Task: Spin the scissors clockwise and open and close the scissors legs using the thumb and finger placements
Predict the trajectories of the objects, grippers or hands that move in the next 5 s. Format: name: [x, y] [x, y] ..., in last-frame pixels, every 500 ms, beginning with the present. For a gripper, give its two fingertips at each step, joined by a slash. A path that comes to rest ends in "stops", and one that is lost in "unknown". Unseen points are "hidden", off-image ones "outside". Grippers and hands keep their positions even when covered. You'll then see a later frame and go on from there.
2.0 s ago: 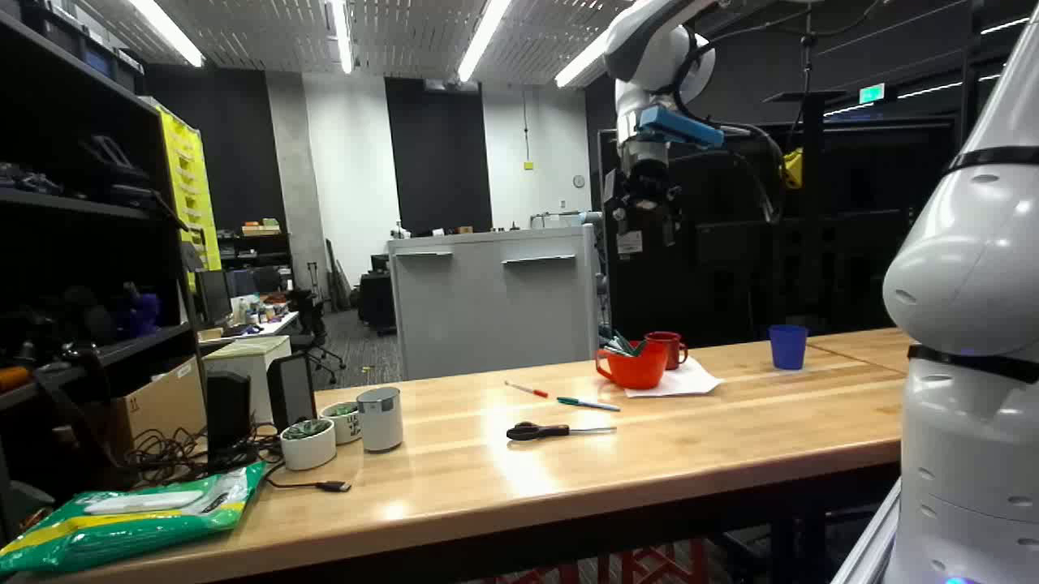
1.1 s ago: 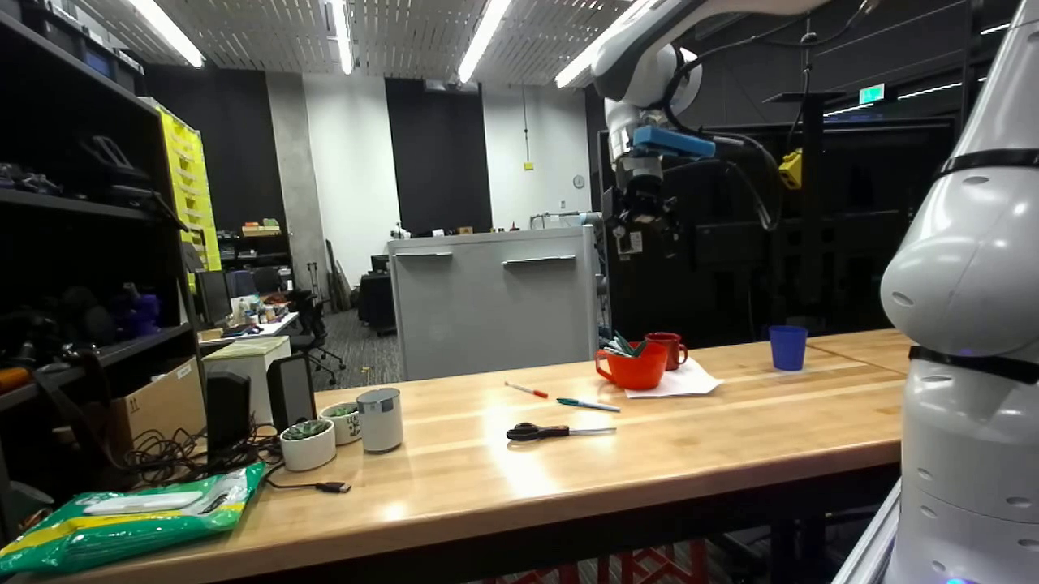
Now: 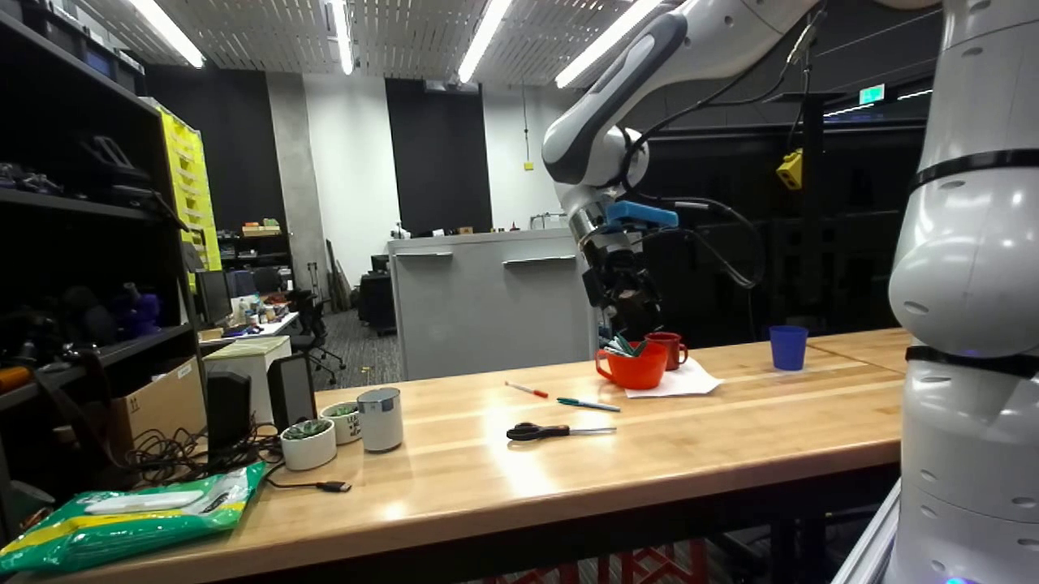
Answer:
gripper: [658, 329]/[624, 332] [667, 363]/[633, 368] [674, 377]/[640, 383] [669, 379]/[633, 385] [643, 409]/[600, 415] [640, 429]/[592, 435] [641, 438]/[594, 443] [627, 446]/[605, 449] [613, 448]/[612, 448] [611, 446]/[610, 446] [606, 441]/[606, 441]

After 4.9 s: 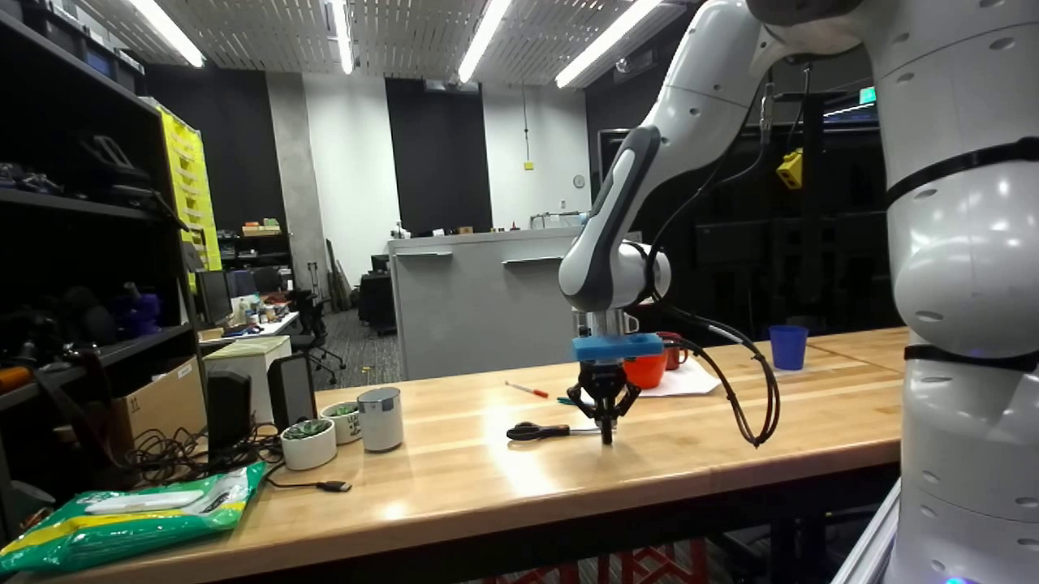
gripper: [607, 442]/[607, 442] [602, 437]/[602, 437] [596, 432]/[595, 432] [592, 429]/[591, 429] [588, 426]/[587, 426] [583, 423]/[582, 423] [579, 421]/[579, 421] [573, 419]/[573, 419] [572, 418]/[571, 418] [572, 423]/[572, 423] [580, 423]/[574, 424]

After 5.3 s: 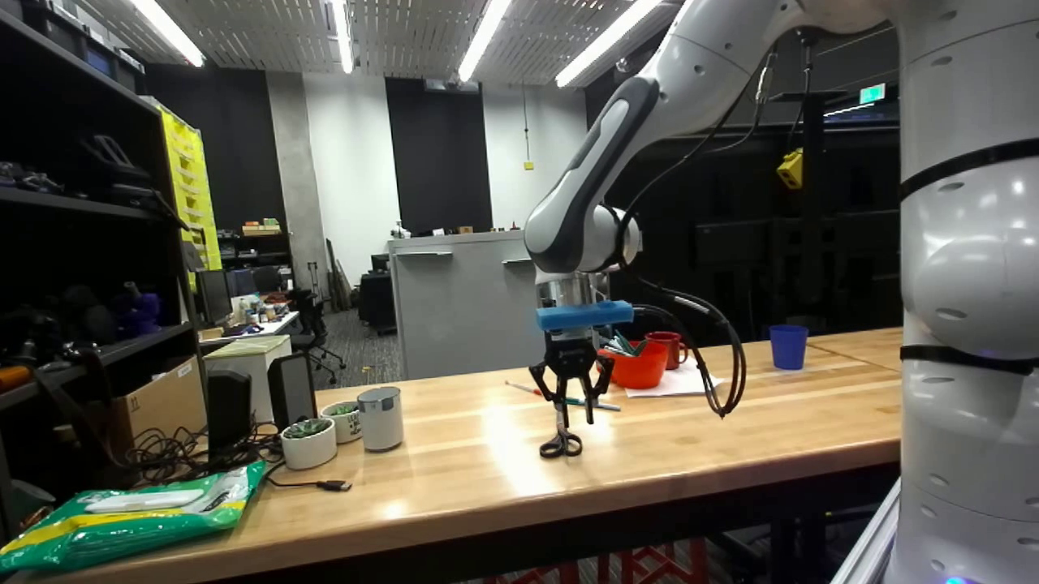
gripper: [589, 425]/[568, 428] [601, 415]/[552, 421] [601, 411]/[548, 417] [602, 411]/[548, 417] [600, 407]/[549, 415] [597, 415]/[547, 424] [594, 428]/[554, 435] [589, 435]/[559, 440] [581, 436]/[554, 441] [574, 438]/[548, 442] [569, 438]/[545, 443]

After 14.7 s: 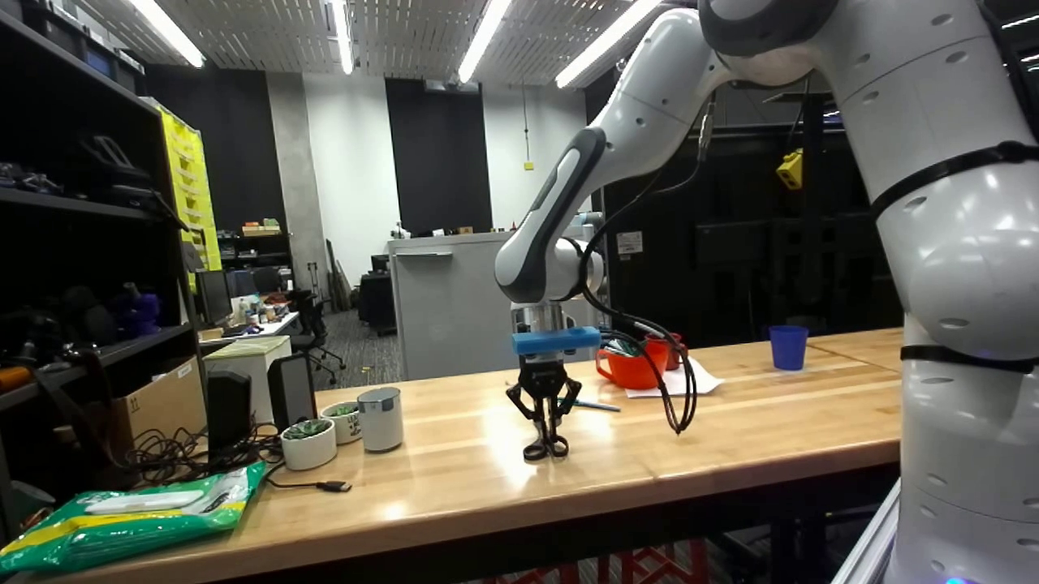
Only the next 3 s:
gripper: [553, 442]/[546, 444] [556, 442]/[547, 444] [554, 430]/[545, 432] [551, 398]/[545, 400] [567, 377]/[540, 382] [622, 333]/[576, 342] [639, 310]/[594, 317]

